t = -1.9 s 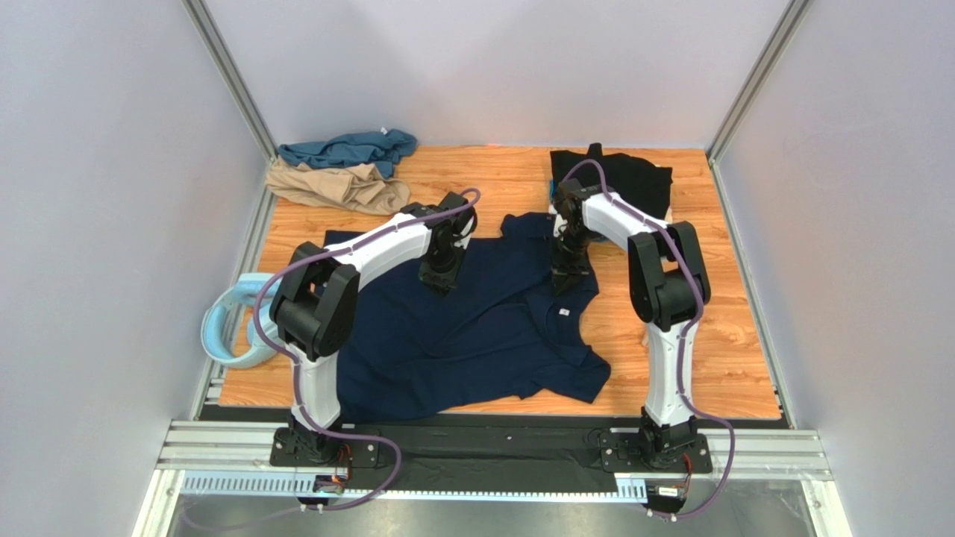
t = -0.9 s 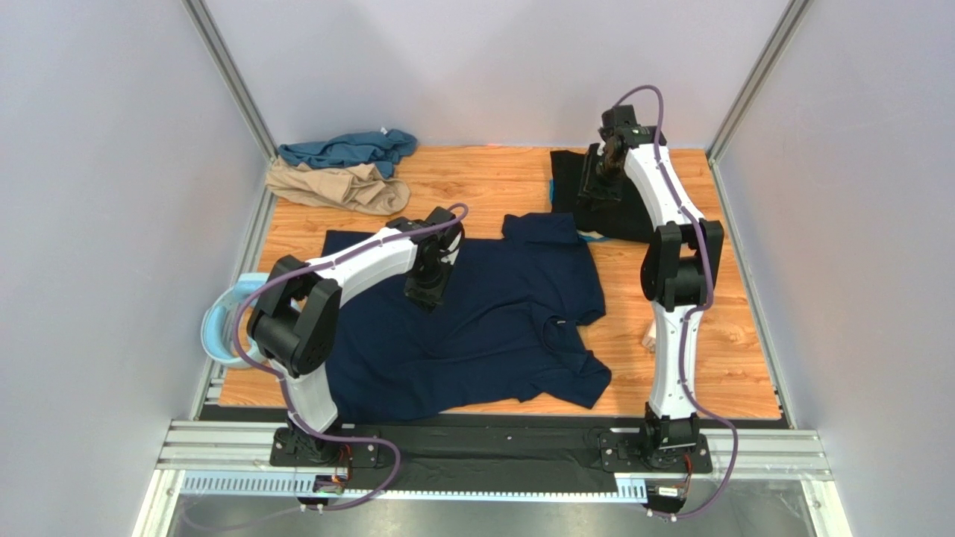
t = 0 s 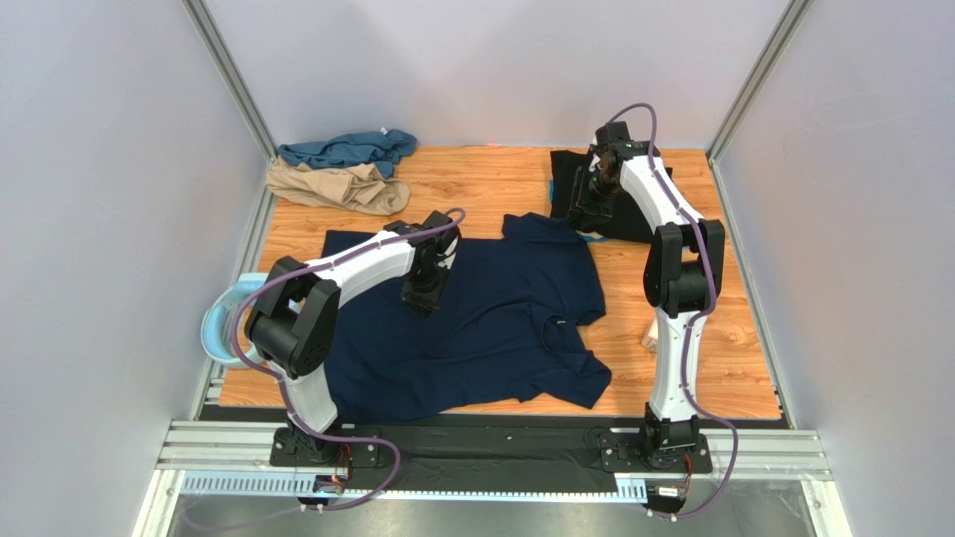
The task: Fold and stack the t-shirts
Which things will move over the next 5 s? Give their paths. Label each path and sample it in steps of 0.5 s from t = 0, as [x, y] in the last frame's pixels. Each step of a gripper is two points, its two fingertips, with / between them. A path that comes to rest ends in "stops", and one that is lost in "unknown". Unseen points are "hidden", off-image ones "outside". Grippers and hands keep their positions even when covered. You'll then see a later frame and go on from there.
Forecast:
robot's left gripper: [426, 315]/[427, 315] [426, 315]/[427, 315] [426, 315]/[427, 315] [427, 317]/[428, 317] [427, 317]/[428, 317] [427, 318]/[427, 319] [433, 305]/[434, 305] [437, 298]/[438, 298] [460, 246]/[462, 247] [488, 166]/[493, 165] [525, 147]/[528, 144]
robot's right gripper: [569, 221]/[583, 226] [553, 221]/[567, 226] [545, 229]/[559, 233] [552, 227]/[566, 231] [551, 233]/[563, 235] [550, 235]/[550, 235] [556, 250]/[556, 250] [540, 287]/[540, 287] [546, 288]/[560, 287] [541, 288]/[555, 288] [528, 281]/[544, 282]

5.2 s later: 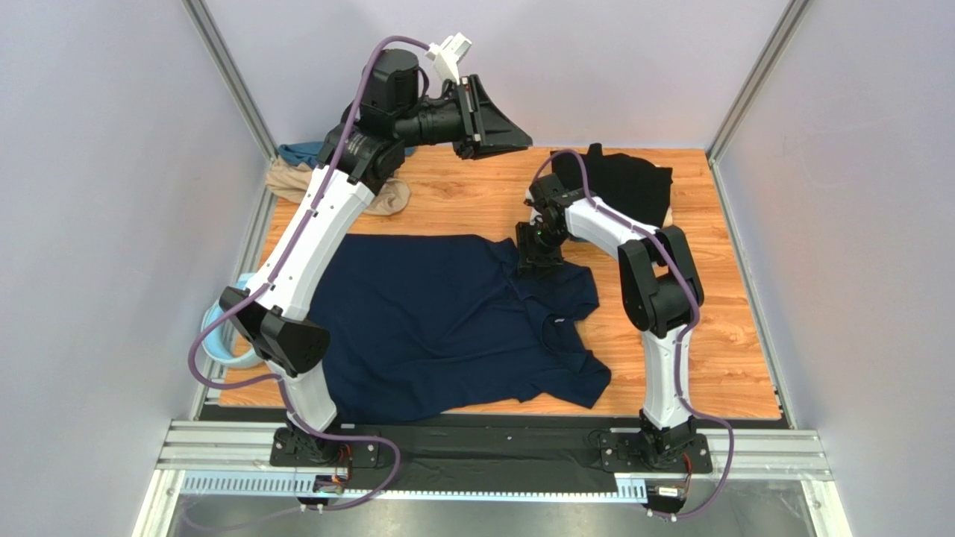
robot's left gripper: [528, 142]/[532, 139] [532, 136]/[535, 133] [533, 139]/[535, 136] [529, 141]/[532, 138] [504, 217]/[508, 215] [472, 246]/[476, 245] [455, 250]/[459, 249] stops
robot's right gripper: [519, 277]/[535, 278] [514, 263]/[531, 263] [519, 264]/[535, 264] [526, 264]/[543, 264] [530, 243]/[556, 244] [511, 254]/[532, 259] [498, 244]/[516, 249] [507, 248]/[508, 249] [518, 217]/[518, 217] [513, 193]/[529, 196] [560, 251]/[576, 257]

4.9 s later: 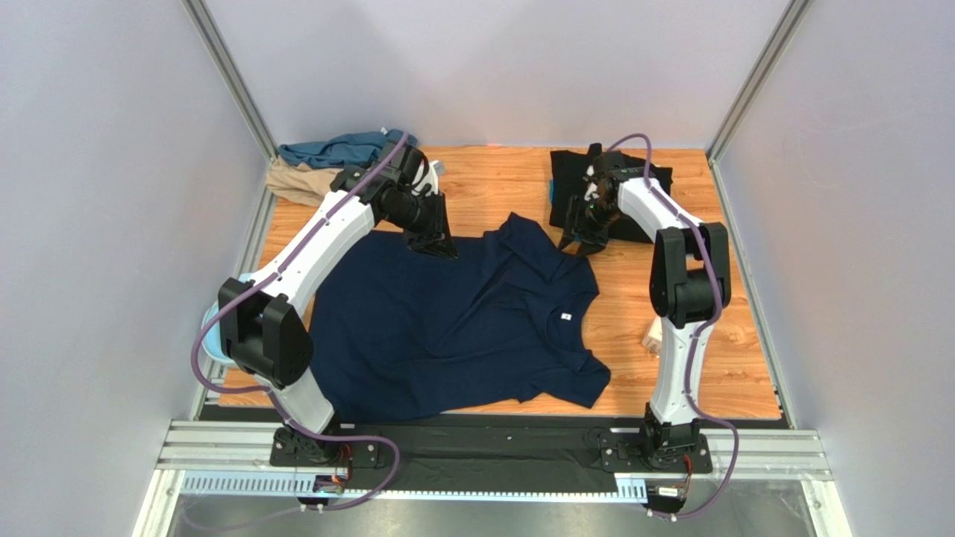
robot's left gripper: [453, 255]/[456, 254] [452, 260]/[455, 259] [452, 262]/[454, 262] [452, 262]/[454, 262] [451, 264]/[453, 264] [450, 265]/[452, 265] [448, 268]/[451, 267] [421, 260]/[424, 259] [357, 243]/[359, 242] [358, 251]/[362, 250] [355, 251]/[360, 249]
robot's right gripper: [558, 250]/[574, 255] [554, 253]/[569, 259] [553, 255]/[568, 261] [548, 260]/[563, 266] [546, 258]/[560, 263] [543, 249]/[556, 255] [546, 255]/[546, 255] [547, 248]/[547, 248] [549, 238]/[549, 238] [552, 244]/[552, 244] [556, 244]/[556, 244]

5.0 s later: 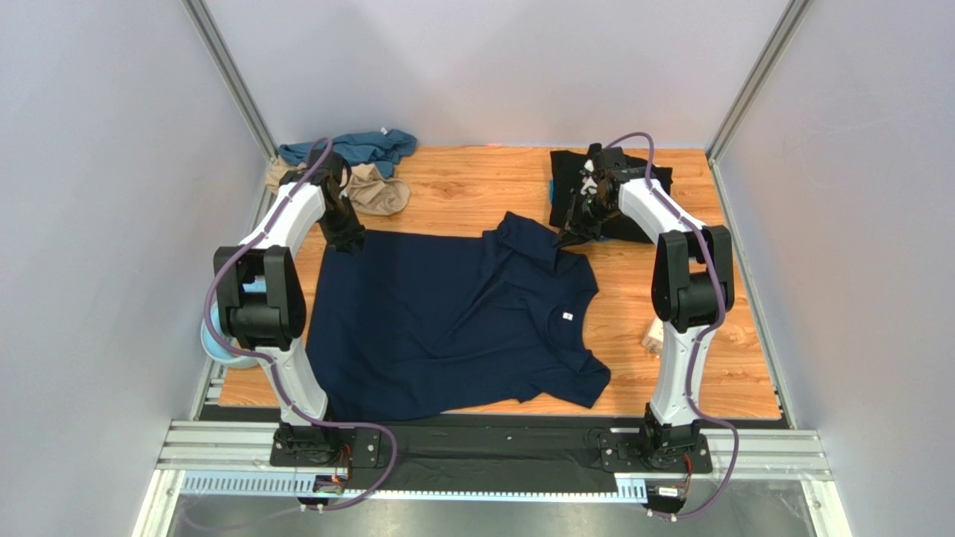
robot's left gripper: [355, 251]/[360, 249] [346, 254]/[352, 251] [338, 235]/[345, 232] [329, 236]/[338, 231] [329, 235]/[338, 230] [330, 232]/[340, 228] [329, 238]/[331, 237] [330, 238]/[330, 238] [329, 224]/[329, 224] [355, 229]/[355, 229] [369, 217]/[369, 217]
robot's right gripper: [557, 245]/[557, 245] [557, 235]/[557, 235] [555, 236]/[555, 236] [559, 235]/[559, 235] [560, 234]/[560, 234] [560, 233]/[560, 233] [559, 230]/[559, 230] [562, 228]/[562, 228] [582, 210]/[582, 210] [582, 201]/[582, 201] [581, 188]/[581, 188]

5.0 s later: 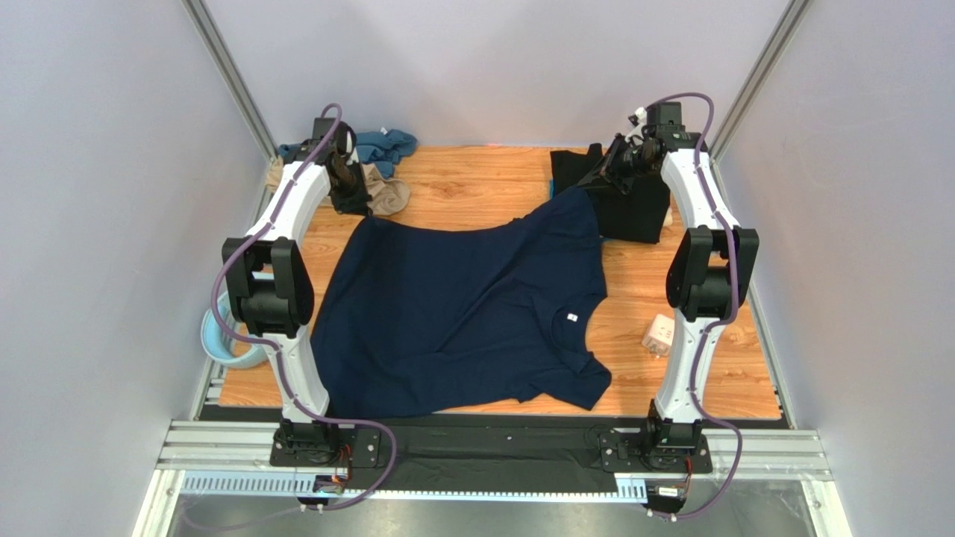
navy blue t-shirt: [463, 312] [469, 302] [478, 285] [485, 273] [485, 251] [477, 248] [479, 263] [487, 264] [521, 203] [506, 239] [486, 301]
robot's left gripper: [369, 213]/[369, 213] [369, 204]/[369, 204] [354, 181]/[354, 181] [347, 177]/[347, 177] [319, 180]/[319, 180] [275, 191]/[275, 191] [222, 194]/[222, 194] [300, 200]/[300, 200] [276, 178]/[276, 178] [189, 209]/[189, 209] [227, 193]/[227, 193]
robot's right gripper: [581, 185]/[581, 185] [587, 178]/[587, 178] [610, 154]/[610, 154] [617, 152]/[617, 152] [637, 123]/[637, 123] [688, 126]/[688, 126] [714, 119]/[714, 119] [670, 107]/[670, 107] [695, 86]/[695, 86] [788, 131]/[788, 131] [740, 122]/[740, 122]

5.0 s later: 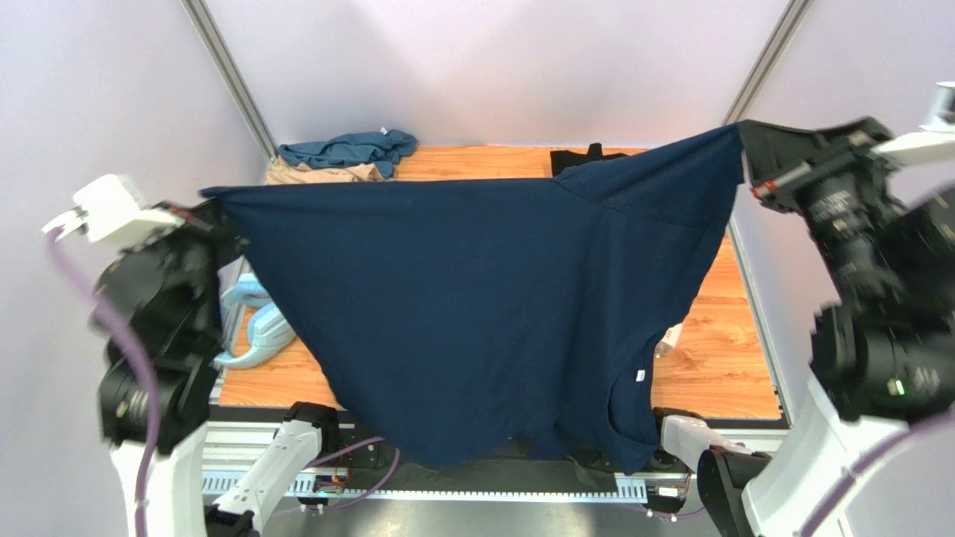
navy blue t-shirt: [486, 301] [483, 304] [480, 306] [477, 308] [477, 315] [477, 328] stops
robot's left gripper: [215, 194]/[215, 194] [307, 224]/[307, 224] [322, 217]/[322, 217] [334, 205]/[334, 205] [333, 227]/[333, 227] [332, 261]/[332, 261] [322, 279]/[322, 279] [323, 282]/[323, 282] [315, 288]/[322, 287] [309, 256]/[317, 255] [344, 258]/[351, 256]
robot's right gripper: [749, 120]/[749, 120] [666, 171]/[666, 171] [623, 194]/[623, 194] [595, 194]/[595, 194] [591, 212]/[591, 212] [587, 248]/[587, 248] [588, 265]/[588, 265] [589, 273]/[589, 273] [591, 289]/[592, 290] [584, 242]/[591, 245] [556, 263]/[567, 269]

